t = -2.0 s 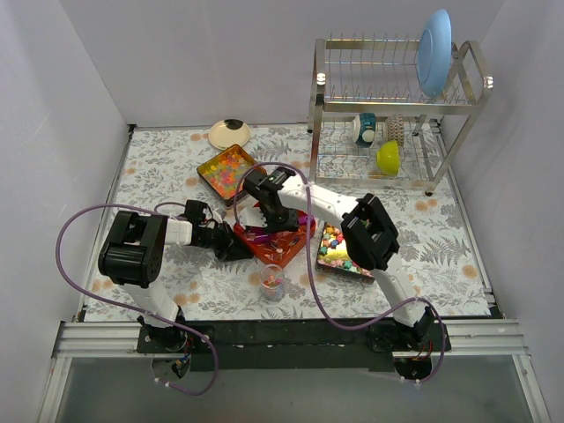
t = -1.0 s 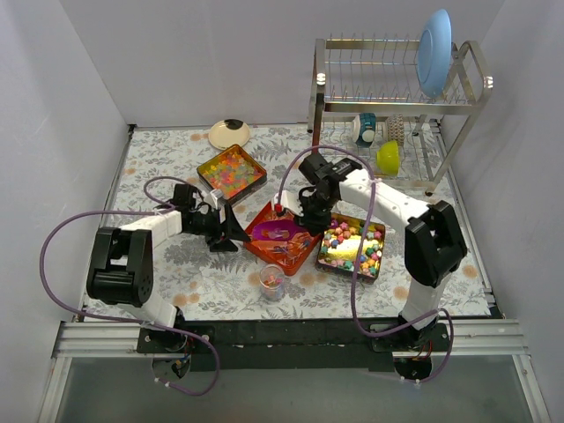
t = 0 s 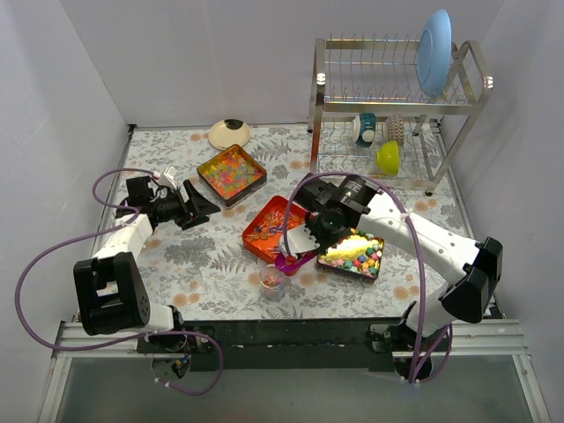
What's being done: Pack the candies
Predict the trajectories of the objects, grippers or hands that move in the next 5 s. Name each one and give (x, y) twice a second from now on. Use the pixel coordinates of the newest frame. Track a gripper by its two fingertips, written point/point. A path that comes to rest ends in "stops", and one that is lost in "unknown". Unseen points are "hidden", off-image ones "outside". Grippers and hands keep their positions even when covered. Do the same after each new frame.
purple scoop: (302, 254) (300, 257) (297, 251) (295, 242) (307, 182) (350, 138) (359, 134) (355, 132) (348, 133) (346, 133) (338, 137)
red tray of lollipops: (283, 234) (283, 234) (283, 234) (283, 234) (283, 234) (291, 238) (333, 244) (345, 246) stops
tin of gummy candies: (232, 174) (232, 174) (232, 174) (232, 174) (232, 174) (232, 174) (232, 174) (232, 174) (232, 177) (236, 187) (247, 214)
tin of star candies: (351, 247) (351, 247) (351, 247) (351, 247) (351, 247) (355, 247) (397, 249) (410, 251) stops
robot's left gripper: (209, 218)/(219, 209) (207, 216)/(217, 206) (207, 215)/(216, 205) (206, 214)/(216, 203) (225, 215)/(226, 214) (254, 234)/(255, 234) (299, 237)/(300, 237) (266, 210)/(278, 212) (253, 175)/(267, 182) (251, 197)/(255, 200) (264, 242)/(265, 244)
robot's right gripper: (335, 235)/(330, 228) (332, 231)/(327, 224) (323, 224)/(317, 217) (322, 221)/(315, 215) (336, 180)/(336, 170) (376, 156)/(382, 149) (383, 156)/(389, 148) (377, 155)/(383, 148) (368, 156)/(374, 149) (368, 157)/(373, 150) (362, 156)/(367, 149)

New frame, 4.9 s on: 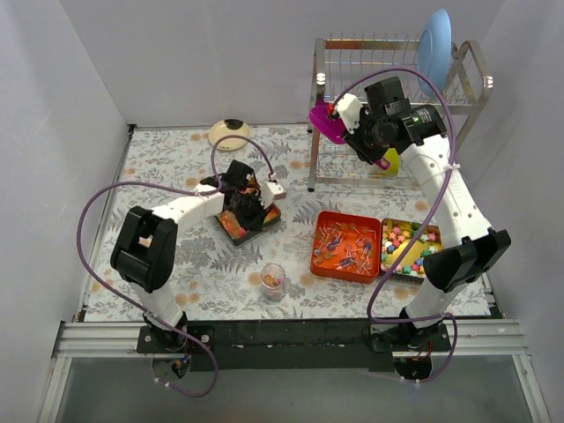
purple scoop: (342, 133) (328, 147) (314, 160) (300, 174) (286, 187) (281, 184) (288, 190) (298, 192) (289, 200) (284, 204) (282, 204)
tin of gummy candies: (246, 213) (251, 215) (257, 217) (262, 218) (268, 220) (269, 220) (269, 220) (269, 220) (272, 219) stops
robot's left gripper: (260, 229)/(262, 231) (268, 249)/(268, 250) (266, 226)/(269, 238) (239, 183)/(250, 185) (248, 185)/(256, 183) (239, 186)/(248, 182) (214, 225)/(215, 224) (236, 250)/(237, 249) (246, 256)/(247, 255) (251, 255)/(252, 254) (254, 252)/(255, 251)
robot's right gripper: (362, 156)/(368, 149) (362, 156)/(367, 149) (360, 165)/(365, 158) (326, 197)/(326, 188) (310, 197)/(310, 189) (304, 190)/(304, 181) (306, 187)/(303, 179) (318, 179)/(312, 173) (313, 175)/(307, 170) (309, 183)/(303, 178) (312, 193)/(308, 187)

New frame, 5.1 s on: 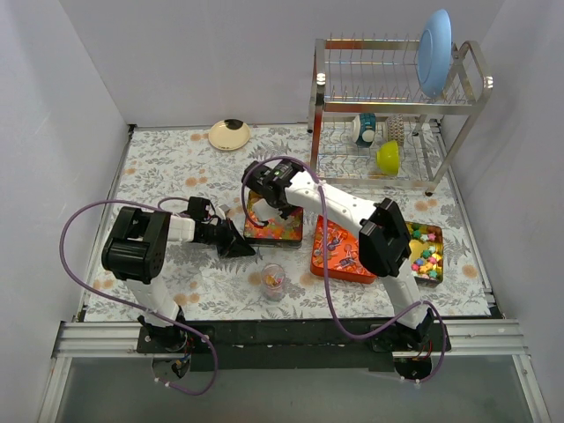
purple scoop: (282, 204) (283, 205) (284, 204) (296, 196) (285, 212) (282, 221) (281, 221) (287, 219) (296, 213) (300, 211) (301, 236)
red tray of lollipops: (346, 246) (346, 246) (346, 246) (346, 246) (346, 246) (346, 246) (347, 247) (347, 248) (354, 252) stops
tin of gummy candies: (273, 218) (275, 216) (275, 214) (279, 213) (279, 214) (281, 218) (283, 221) (285, 222) (295, 222) (300, 222) (300, 222)
tin of star candies: (412, 251) (412, 251) (412, 251) (412, 251) (412, 251) (412, 251) (412, 252) (413, 252) (421, 254) stops
robot's left gripper: (255, 253)/(256, 251) (257, 251)/(257, 250) (257, 250)/(258, 249) (258, 245)/(259, 244) (258, 245)/(259, 244) (258, 246)/(259, 245) (245, 234)/(251, 229) (224, 216)/(230, 211) (217, 203)/(222, 198) (209, 208)/(216, 202) (191, 212)/(202, 205)
robot's right gripper: (312, 194)/(308, 187) (313, 191)/(308, 185) (314, 187)/(310, 181) (322, 183)/(318, 178) (307, 199)/(302, 193) (305, 217)/(302, 211) (306, 222)/(304, 216) (314, 220)/(312, 213) (327, 219)/(326, 212) (325, 212)/(323, 205) (332, 235)/(327, 227)

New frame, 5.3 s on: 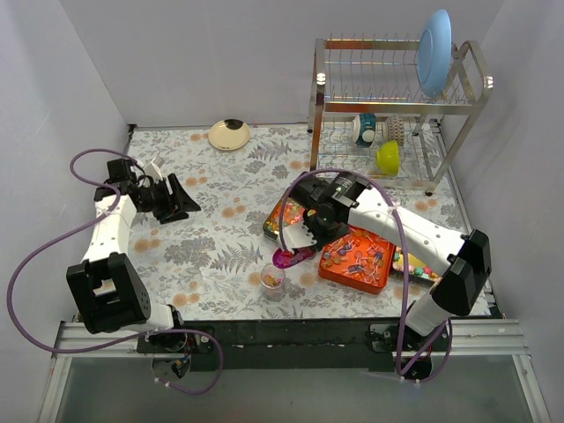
purple scoop: (302, 251) (300, 253) (299, 249) (299, 245) (299, 241) (289, 231) (256, 211) (222, 192) (220, 202) stops
robot's left gripper: (189, 215)/(200, 208) (184, 210)/(195, 202) (183, 210)/(193, 202) (182, 208)/(192, 201) (181, 209)/(191, 201) (178, 215)/(190, 208) (152, 228)/(178, 226) (149, 223)/(177, 235) (176, 248)/(192, 265) (187, 259)/(196, 283) (192, 263)/(199, 289)
robot's right gripper: (335, 235)/(330, 228) (331, 229)/(325, 222) (330, 220)/(324, 214) (326, 220)/(319, 215) (325, 219)/(317, 214) (316, 204)/(310, 196) (256, 208)/(256, 199) (238, 205)/(240, 199) (240, 214)/(242, 206) (241, 215)/(250, 194) (245, 197)/(254, 175)

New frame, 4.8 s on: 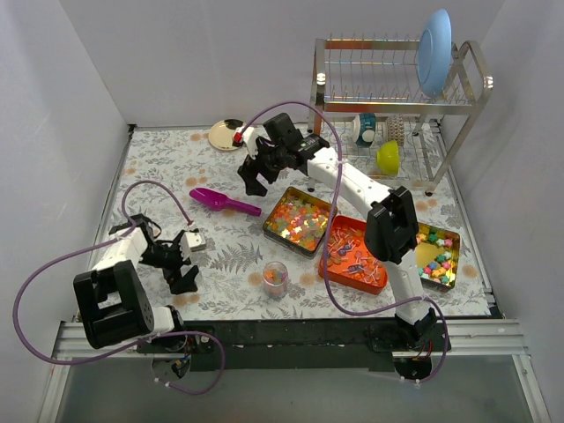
robot's left gripper: (191, 264)/(198, 290) (192, 260)/(199, 286) (191, 261)/(196, 287) (189, 250)/(193, 272) (198, 243)/(203, 271) (191, 254)/(201, 281) (188, 262)/(199, 287) (188, 260)/(196, 277) (248, 238)/(249, 259) (279, 258)/(279, 280) (281, 263)/(281, 284)
robot's right gripper: (247, 193)/(257, 171) (245, 198)/(254, 175) (249, 202)/(258, 180) (262, 196)/(272, 172) (295, 189)/(308, 164) (300, 195)/(313, 169) (301, 196)/(314, 171) (301, 196)/(314, 171) (319, 182)/(336, 159) (331, 179)/(349, 158) (332, 179)/(351, 158)

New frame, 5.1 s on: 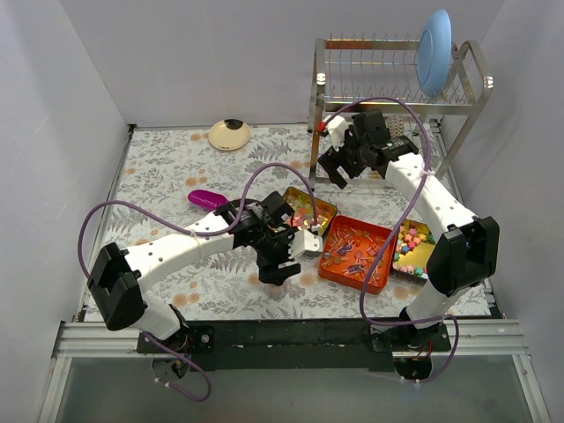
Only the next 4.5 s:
robot's left gripper: (281, 262)/(281, 285) (268, 250)/(273, 285) (254, 250)/(273, 274) (262, 257)/(279, 284) (275, 259)/(292, 287) (269, 248)/(290, 275) (250, 245)/(270, 273) (253, 267)/(263, 301) (268, 274)/(274, 300) (279, 273)/(286, 299)
robot's right gripper: (332, 179)/(351, 158) (333, 181)/(351, 160) (338, 170)/(357, 149) (332, 168)/(350, 147) (329, 167)/(346, 147) (327, 169)/(344, 150) (323, 168)/(340, 148) (313, 167)/(329, 146) (314, 168)/(330, 145) (323, 173)/(338, 150)

